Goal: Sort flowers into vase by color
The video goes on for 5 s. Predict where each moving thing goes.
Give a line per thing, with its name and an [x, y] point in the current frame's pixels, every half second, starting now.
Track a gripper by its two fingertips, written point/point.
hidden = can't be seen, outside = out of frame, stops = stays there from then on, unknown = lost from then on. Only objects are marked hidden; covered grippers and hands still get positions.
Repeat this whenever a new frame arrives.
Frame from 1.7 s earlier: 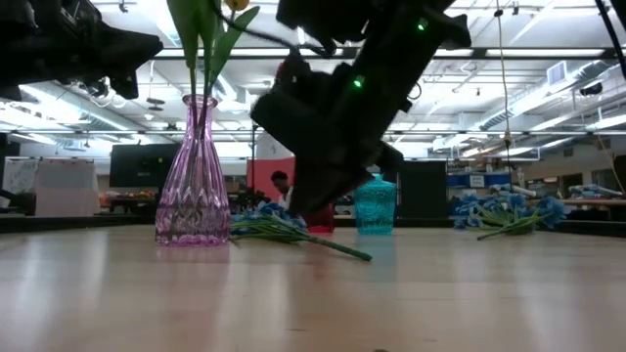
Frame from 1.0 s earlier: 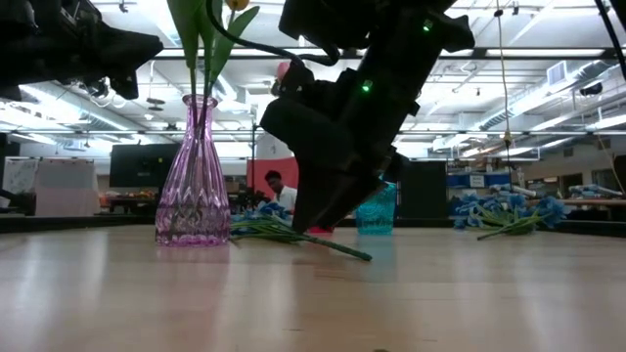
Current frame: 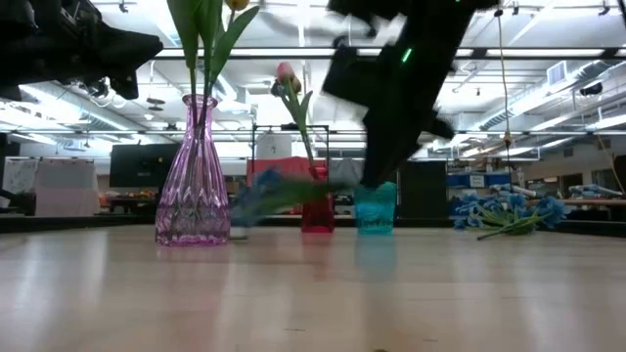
blue flower bunch: [301, 195] [321, 152] [340, 109] [359, 66] [352, 75] [345, 83] [337, 92] [328, 97] [322, 104] stops
robot's right gripper: [367, 191]/[369, 191] [415, 63]/[417, 64] [387, 117]/[389, 118] [378, 100]/[379, 101] [352, 122]/[354, 122] [357, 114]/[358, 114] [359, 135]/[361, 136] [356, 139]/[361, 139] [360, 133]/[373, 134] [417, 167]/[430, 173] [389, 150]/[400, 152]

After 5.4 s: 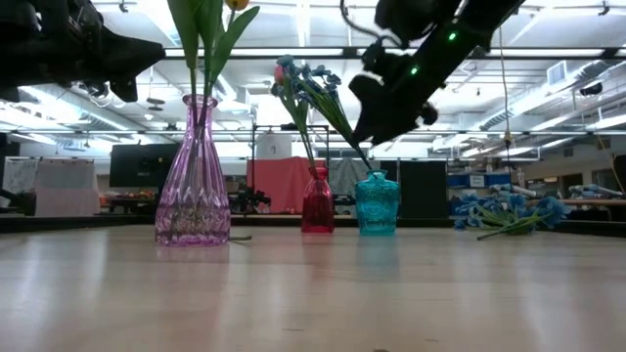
blue flower bunch: [322, 104] [322, 104] [338, 94] [349, 82] [364, 75] [361, 86] [354, 94] [345, 99] stops
robot's right gripper: [353, 144]/[373, 145] [340, 144]/[354, 145] [347, 126]/[348, 126] [353, 121]/[356, 121] [366, 113]/[369, 114] [360, 130]/[362, 130] [358, 135]/[366, 137] [356, 143]/[374, 149] [402, 157]/[422, 168] [485, 193]/[507, 196] [485, 208]/[517, 210]

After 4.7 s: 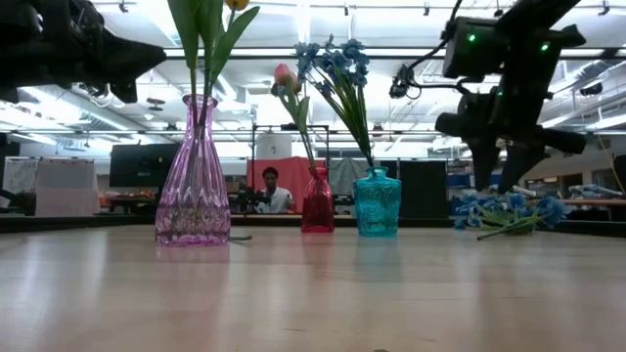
blue flower bunch: [510, 214] [510, 214] [510, 214] [485, 218] [435, 152] [397, 63] [392, 64] [384, 64] [378, 64] [382, 47] [397, 26]
robot's right gripper: [479, 191]/[501, 194] [491, 228]/[525, 228] [507, 234]/[530, 231] [513, 235]/[515, 235] [446, 163]/[448, 163] [400, 86]/[402, 86] [383, 89]/[384, 89] [386, 81]/[387, 81] [376, 108]/[377, 108] [384, 75]/[385, 76] [392, 51]/[393, 51]

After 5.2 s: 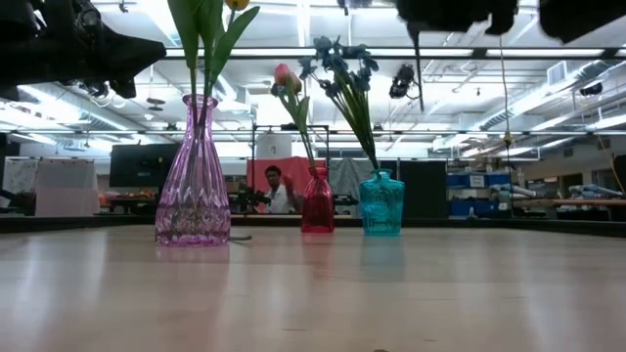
blue flower bunch: [408, 12] [393, 22] [377, 33] [362, 44] [405, 140] [443, 218] [445, 219] [445, 219] [439, 216] [474, 177] [448, 118]
robot's right gripper: [411, 28]/[412, 28] outside outside [379, 60]/[379, 62] [450, 158]/[452, 160] [497, 196]/[514, 209] [526, 218]/[542, 221] [501, 239]/[514, 237] [489, 246]/[492, 246] [563, 184]/[564, 184] [477, 129]/[479, 129]

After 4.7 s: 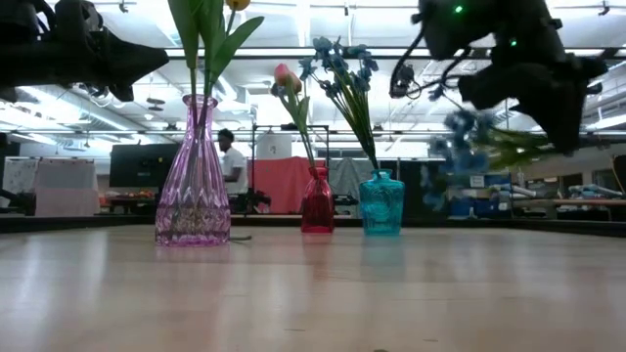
blue flower bunch: [501, 152] [413, 95] [377, 65] [372, 82] [369, 103] [374, 110] stops
teal glass vase: [381, 203] [381, 203] [381, 203] [380, 203] [375, 203] [369, 203] stops
robot's left gripper: [168, 59]/[167, 56] [168, 59]/[167, 55] [168, 59]/[167, 56] [168, 60]/[167, 57] [168, 60]/[167, 57] [169, 61]/[167, 58] [168, 63]/[166, 59] [170, 72]/[169, 68] [185, 87]/[185, 82] [192, 118]/[193, 113] [197, 172]/[200, 167]
robot's right gripper: [573, 152]/[575, 152] [418, 113]/[420, 114] [377, 93]/[378, 94] [369, 113]/[371, 114] [367, 138]/[370, 139] [366, 145]/[379, 150] [406, 141]/[422, 148] [439, 169]/[449, 171] [387, 97]/[388, 100] [390, 60]/[385, 65] [378, 136]/[374, 138]

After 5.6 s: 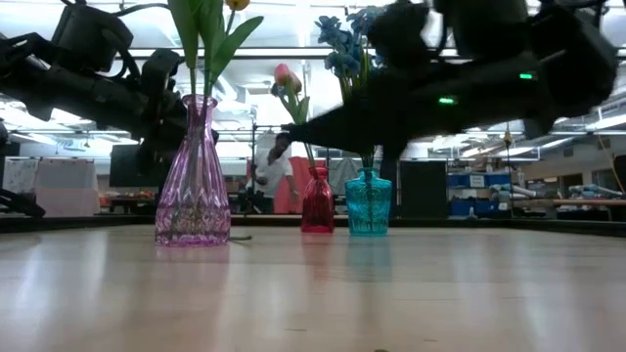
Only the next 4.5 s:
purple glass vase: [195, 180] [195, 180] [195, 180] [208, 178] [293, 166] [407, 155] [454, 165] [462, 180] [460, 197] [460, 197]
yellow tulips: [205, 68] [205, 68] [205, 68] [203, 66] [265, 54] [386, 49] [445, 70] [455, 90] [454, 110] [454, 110]
robot's right gripper: [291, 136]/[297, 134] [227, 98]/[245, 107] [164, 126]/[200, 136] [169, 115]/[182, 120] [234, 97]/[241, 102] [401, 65]/[396, 74] [442, 125]/[446, 126] [445, 150]/[452, 150] [439, 166]/[449, 167] [442, 167]/[459, 169]

